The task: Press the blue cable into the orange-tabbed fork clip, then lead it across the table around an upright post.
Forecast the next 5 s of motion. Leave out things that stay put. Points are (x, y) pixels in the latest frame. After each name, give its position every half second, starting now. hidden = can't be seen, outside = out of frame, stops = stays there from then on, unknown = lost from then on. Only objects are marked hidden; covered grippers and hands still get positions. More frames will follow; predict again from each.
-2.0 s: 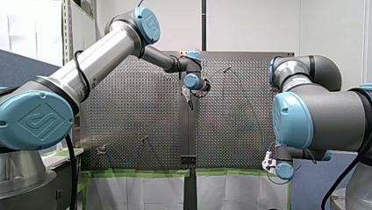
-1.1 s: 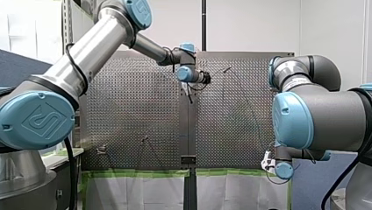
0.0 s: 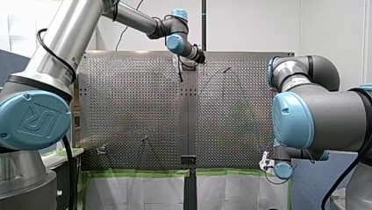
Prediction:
robot's left gripper: (204, 58) (206, 31) (214, 40) (214, 48) (222, 49) (218, 59) (216, 60) (210, 63) (205, 63) stops

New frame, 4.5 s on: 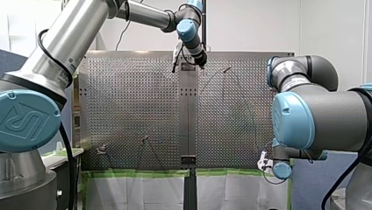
robot's left gripper: (204, 63) (204, 63) (204, 63) (203, 63) (202, 61) (201, 51) (196, 44) (193, 53) (189, 63) (187, 72) (184, 81)

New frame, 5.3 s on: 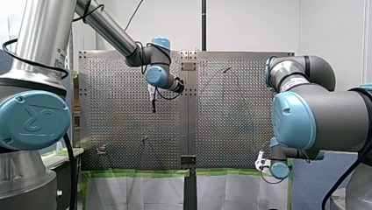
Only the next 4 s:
robot's left gripper: (182, 86) (178, 94) (173, 102) (165, 110) (155, 117) stops

